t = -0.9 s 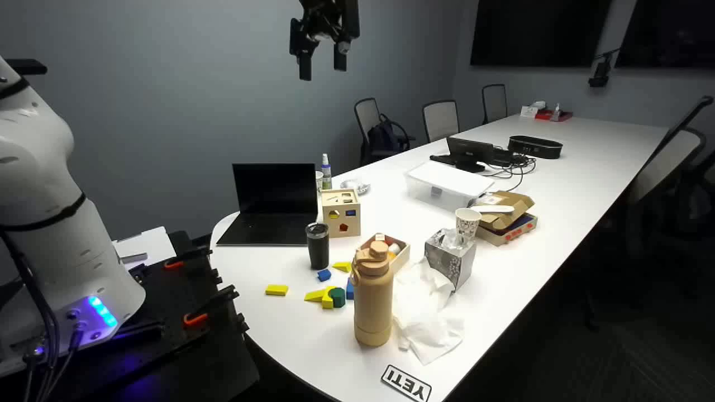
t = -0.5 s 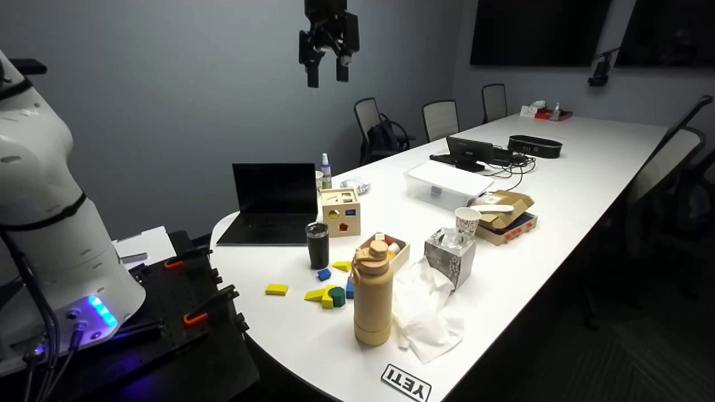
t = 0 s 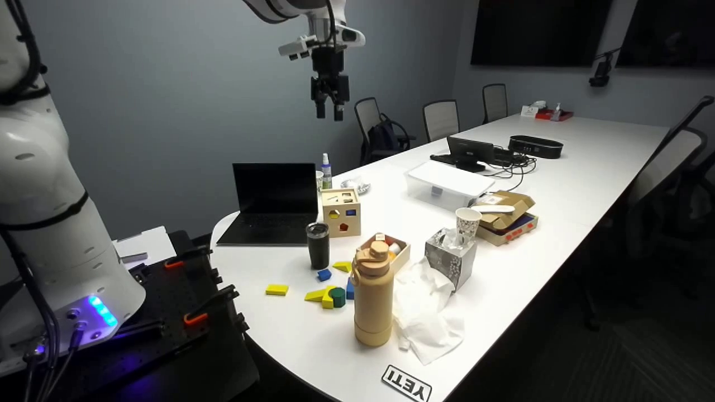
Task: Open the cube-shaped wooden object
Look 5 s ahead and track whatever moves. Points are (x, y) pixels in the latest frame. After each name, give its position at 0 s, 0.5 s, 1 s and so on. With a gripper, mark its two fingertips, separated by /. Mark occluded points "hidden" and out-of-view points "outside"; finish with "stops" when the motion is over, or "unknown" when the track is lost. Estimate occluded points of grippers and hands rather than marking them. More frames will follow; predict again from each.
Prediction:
gripper: (339, 121)/(322, 119) (342, 165)/(330, 158) (345, 185)/(335, 177) (346, 190)/(337, 182) (342, 202)/(336, 192) (344, 201)/(338, 191) (346, 203)/(340, 193) (343, 203)/(338, 194) (340, 204)/(335, 195) (335, 205)/(330, 196) (330, 205)/(326, 196)

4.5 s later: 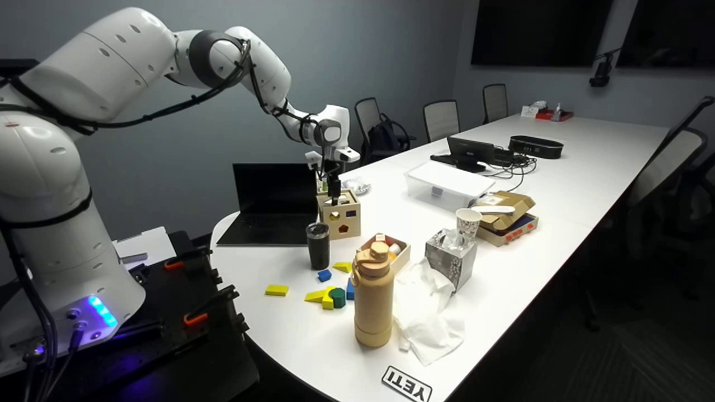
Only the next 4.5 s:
wooden shape-sorter lid: (334, 200) (331, 201) (328, 201) (325, 202) stops
gripper: (335, 205)/(331, 196) (330, 205)/(327, 196) (326, 206)/(323, 196) (321, 206)/(318, 196) (317, 206)/(314, 197) (314, 207)/(311, 197) (310, 207)/(307, 198) (308, 207)/(305, 198) (304, 208)/(300, 199) (311, 197)/(307, 188)

